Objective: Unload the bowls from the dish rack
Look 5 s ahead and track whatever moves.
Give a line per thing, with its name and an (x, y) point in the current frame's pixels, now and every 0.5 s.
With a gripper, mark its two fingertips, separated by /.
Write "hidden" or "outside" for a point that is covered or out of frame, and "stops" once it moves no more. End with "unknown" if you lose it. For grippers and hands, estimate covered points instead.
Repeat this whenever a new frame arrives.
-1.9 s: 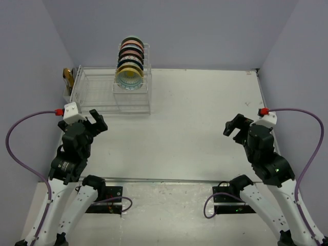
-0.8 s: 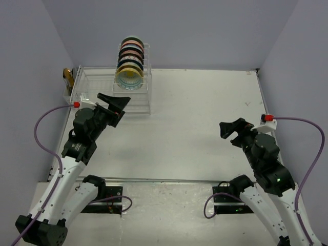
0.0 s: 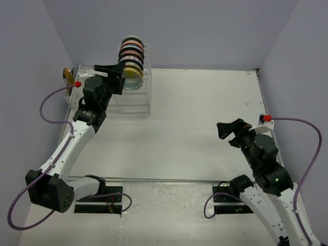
yellow bowl with teal pattern: (129, 78) (129, 78) (129, 76) (129, 75) (129, 75) (129, 73) (128, 72) (126, 74) (127, 74) (149, 92) (172, 117)
robot's left gripper: (124, 78)/(124, 64) (124, 73)/(124, 67) (127, 69)/(127, 69) (128, 69)/(128, 69) (128, 68)/(128, 68) (128, 69)/(128, 68) (128, 68)/(128, 68) (126, 74)/(126, 73) (127, 74)/(127, 74) (148, 91)/(148, 91) (184, 128)/(184, 128)
robot's right gripper: (218, 123)/(233, 129) (218, 122)/(233, 128) (218, 122)/(233, 128) (219, 122)/(234, 128) (220, 122)/(235, 128) (220, 122)/(235, 128) (220, 122)/(234, 128) (220, 122)/(234, 128) (218, 123)/(233, 128) (208, 117)/(225, 119) (199, 111)/(216, 112)

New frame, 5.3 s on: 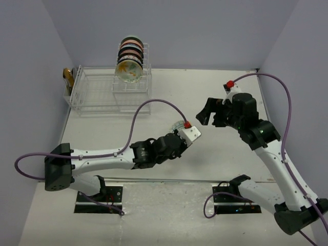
yellow bowl with teal pattern: (181, 130) (187, 132) (196, 126) (216, 103) (221, 100) stops
robot's left gripper: (188, 140)/(188, 140) (198, 144)/(198, 144) (194, 131)/(204, 149) (159, 122)/(179, 130) (127, 106)/(149, 103) (120, 80)/(132, 65) (129, 73)/(131, 56) (127, 66)/(128, 59) (127, 62)/(127, 62) stops
robot's right gripper: (197, 116)/(213, 116) (200, 132)/(206, 132) (204, 128)/(204, 128) (225, 108)/(225, 108) (225, 107)/(231, 113) (224, 85)/(236, 94) (213, 108)/(223, 112) (214, 110)/(226, 112) (215, 111)/(227, 112) stops

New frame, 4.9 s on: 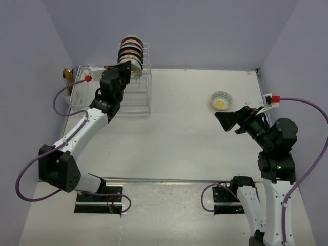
cream bowl with orange flower: (129, 69) (129, 67) (126, 66) (126, 69) (132, 85) (156, 138) (178, 177) (196, 187) (196, 181) (194, 179) (192, 181)
robot's left gripper: (129, 62)/(129, 61) (127, 62)/(127, 62) (124, 60)/(124, 60) (125, 65)/(125, 65) (129, 74)/(129, 74) (152, 80)/(152, 80) (170, 111)/(170, 111) (136, 112)/(153, 110) (110, 114)/(130, 111) (106, 121)/(126, 119) (109, 125)/(128, 125)
robot's right gripper: (217, 112)/(229, 112) (217, 112)/(229, 112) (217, 112)/(229, 112) (217, 112)/(229, 112) (216, 112)/(229, 112) (218, 109)/(231, 109) (217, 109)/(230, 112) (196, 136)/(209, 137) (200, 150)/(213, 150) (199, 171)/(212, 171) (201, 186)/(206, 187)

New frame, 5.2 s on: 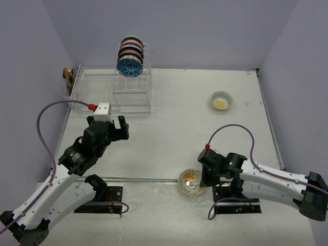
cream bowl with orange flower: (192, 182) (188, 170) (188, 129) (184, 106) (180, 100) stops
robot's left gripper: (108, 125)/(127, 125) (108, 125)/(127, 125) (105, 124)/(125, 124) (106, 125)/(126, 125) (106, 125)/(126, 125) (105, 125)/(125, 125) (105, 96)/(127, 93) (109, 65)/(130, 62) (121, 76)/(129, 62) (125, 69)/(124, 51) (127, 62)/(126, 56)
robot's right gripper: (201, 186)/(202, 186) (198, 174)/(198, 174) (195, 133)/(195, 133) (196, 108)/(196, 108) (187, 105)/(188, 105) (185, 106)/(191, 109) (198, 89)/(208, 92) (198, 117)/(208, 118) (197, 118)/(205, 117) (198, 119)/(206, 118) (200, 121)/(209, 120)

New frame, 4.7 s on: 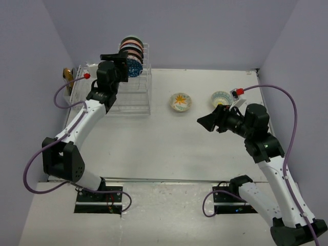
blue patterned bowl: (130, 66) (130, 66) (129, 66) (128, 64) (130, 61) (147, 61) (184, 97) (187, 121) (189, 133) hidden (181, 128)
robot's left gripper: (127, 67)/(126, 52) (126, 60)/(126, 56) (129, 56)/(129, 56) (128, 55)/(128, 55) (122, 52)/(122, 52) (149, 55)/(149, 55) (189, 119)/(189, 119) (186, 151)/(186, 151) (185, 154)/(185, 154) (182, 146)/(183, 151) (182, 135)/(188, 150)
robot's right gripper: (198, 119)/(207, 118) (200, 121)/(209, 120) (200, 122)/(210, 120) (200, 122)/(210, 120) (200, 122)/(210, 120) (203, 117)/(214, 116) (216, 104)/(230, 105) (190, 135)/(202, 132) (191, 139)/(198, 138) (191, 135)/(191, 135) (193, 129)/(193, 129)

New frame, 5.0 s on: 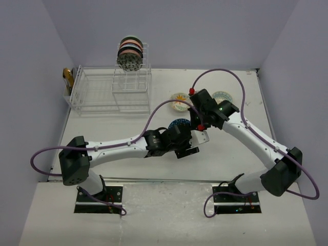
blue patterned bowl: (180, 129) (186, 120) (212, 101) (222, 96) stops
robot's left gripper: (183, 135)/(188, 150) (184, 130)/(191, 149) (161, 121)/(177, 136) (133, 120)/(152, 130) (134, 126)/(153, 137) (133, 125)/(152, 135) (123, 98)/(145, 96) (124, 63)/(135, 50) (132, 62)/(134, 45) (130, 61)/(130, 47) (130, 53)/(130, 51)
robot's right gripper: (192, 129)/(192, 129) (196, 122)/(196, 122) (223, 103)/(223, 103) (231, 102)/(231, 102) (229, 103)/(230, 104) (228, 100)/(232, 103) (231, 104)/(233, 106) (235, 86)/(239, 89) (226, 98)/(230, 100) (224, 104)/(229, 105) (224, 105)/(228, 105)

